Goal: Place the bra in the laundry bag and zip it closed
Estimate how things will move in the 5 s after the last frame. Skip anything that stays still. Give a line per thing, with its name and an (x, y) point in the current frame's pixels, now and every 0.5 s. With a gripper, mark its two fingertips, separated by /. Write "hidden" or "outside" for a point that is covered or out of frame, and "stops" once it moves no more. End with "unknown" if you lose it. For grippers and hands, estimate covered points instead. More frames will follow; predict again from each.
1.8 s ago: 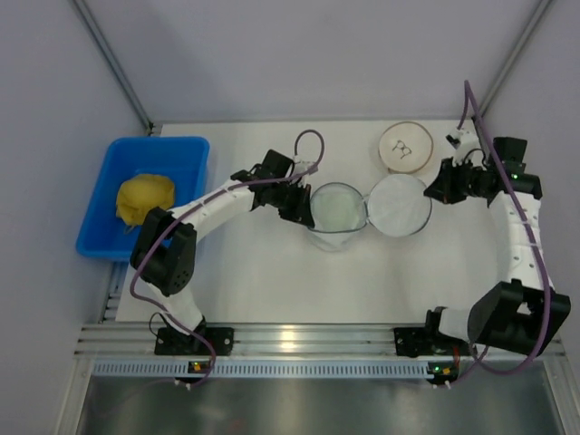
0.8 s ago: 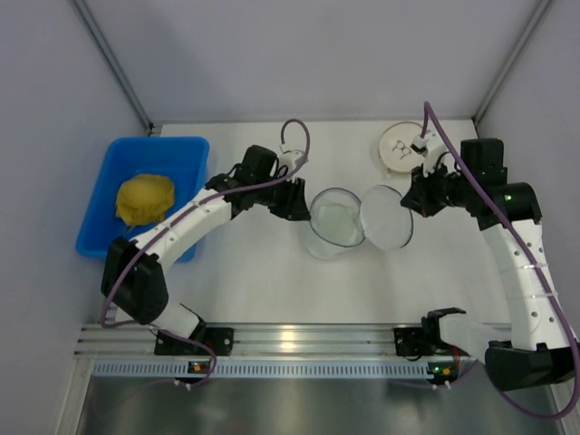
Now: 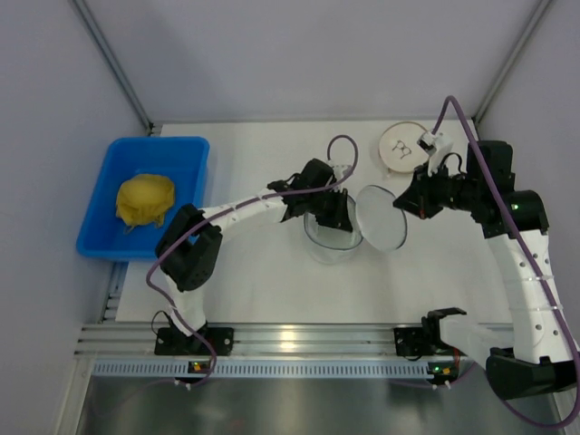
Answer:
white mesh laundry bag with grey zipper: (355, 224) (352, 221) (355, 221) (353, 223) (350, 225) (353, 220) (346, 221) (348, 224) (345, 229) (344, 232) (337, 238)
pale green bra: (333, 229) (333, 231) (336, 231) (338, 232) (340, 233) (348, 231) hidden hidden hidden hidden hidden
robot's left gripper: (350, 229)/(351, 229) (343, 233)/(353, 232) (336, 192)/(354, 198) (369, 200)/(389, 215) (378, 208)/(397, 220) (362, 212)/(362, 212) (342, 219)/(342, 219) (337, 216)/(337, 216) (336, 220)/(336, 220) (325, 211)/(328, 207) (310, 191)/(321, 207)
robot's right gripper: (394, 202)/(394, 202) (394, 200)/(394, 200) (403, 195)/(403, 195) (394, 193)/(394, 193) (389, 191)/(389, 191) (376, 187)/(395, 191) (389, 197)/(405, 205) (370, 218)/(378, 226) (364, 225)/(367, 229) (364, 229)/(364, 229) (357, 232)/(357, 232)

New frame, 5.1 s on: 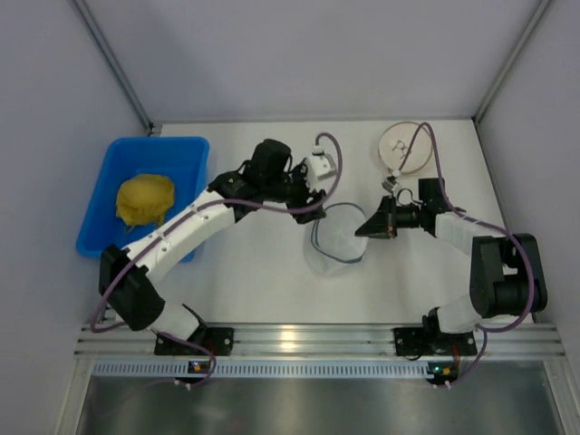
white mesh laundry bag with grey zipper: (335, 239) (328, 243) (322, 247) (321, 248) (321, 245) (320, 239) (320, 243) (321, 246) stops
robot's left gripper: (318, 197)/(326, 216) (363, 276)/(352, 292) (365, 271)/(355, 286) (351, 265)/(345, 272) (344, 273)/(344, 273) (335, 296)/(335, 296) (353, 268)/(336, 288) (351, 254)/(338, 268) (349, 256)/(345, 260) (345, 263)/(345, 263) (342, 268)/(342, 268)
robot's right gripper: (355, 233)/(355, 233) (346, 235)/(346, 236) (338, 242)/(338, 242) (337, 243)/(337, 243) (337, 238)/(337, 238) (337, 230)/(337, 230) (337, 235)/(337, 235) stops

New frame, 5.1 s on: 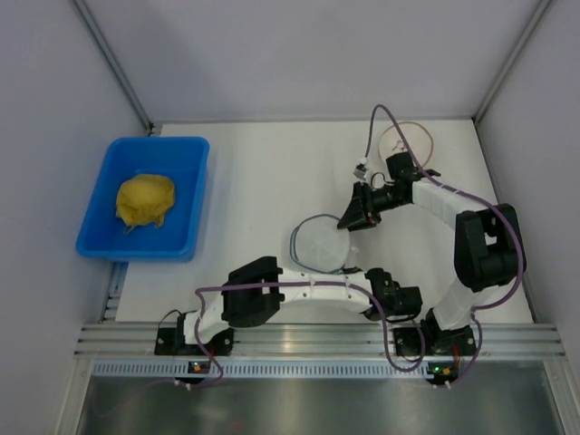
robot's left gripper: (343, 271)/(343, 271) (352, 263)/(352, 263) (351, 262)/(351, 262) (342, 265)/(342, 265) (347, 266)/(347, 266) (350, 257)/(350, 257) (350, 258)/(350, 258) (343, 264)/(343, 264) (342, 263)/(342, 263) (355, 254)/(355, 254) (355, 255)/(355, 255)
robot's right gripper: (338, 227)/(343, 230) (349, 242)/(357, 247) (345, 250)/(345, 250) (341, 231)/(342, 231) (345, 222)/(355, 224) (344, 243)/(352, 247) (342, 246)/(342, 246) (344, 225)/(344, 225) (350, 216)/(360, 221) (341, 240)/(349, 245) (341, 241)/(341, 241)

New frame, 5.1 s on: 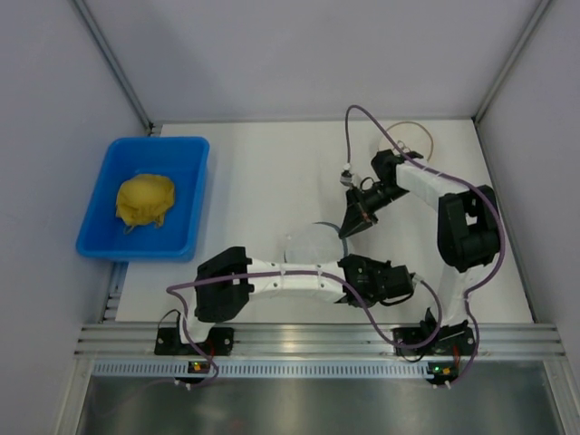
white mesh laundry bag with grey zipper: (315, 256) (319, 247) (318, 246) (318, 246) (318, 238) (320, 249) (318, 245) (319, 246) (321, 248) (321, 247) (321, 239)
robot's right gripper: (340, 237)/(340, 237) (334, 216)/(343, 220) (345, 240)/(354, 243) (341, 239)/(341, 239) (336, 222)/(342, 225) (348, 236)/(357, 240) (344, 239)/(344, 239) (338, 224)/(341, 225) (348, 235)/(358, 239) (344, 247)/(344, 247) (342, 235)/(342, 235)

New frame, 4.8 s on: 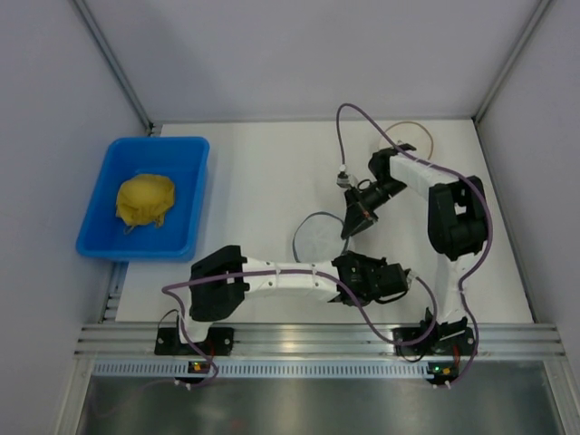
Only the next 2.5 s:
white mesh laundry bag with grey zipper: (322, 244) (320, 231) (314, 192) (328, 153) (332, 145) (332, 145)
robot's left gripper: (350, 255)/(350, 255) (343, 257)/(341, 268) (323, 213)/(329, 246) (282, 180)/(305, 203) (265, 178)/(290, 189) (246, 197)/(271, 205)
robot's right gripper: (343, 238)/(343, 238) (341, 232)/(341, 232) (330, 197)/(330, 197) (346, 156)/(347, 156) (349, 147)/(363, 157) (368, 194)/(388, 191)

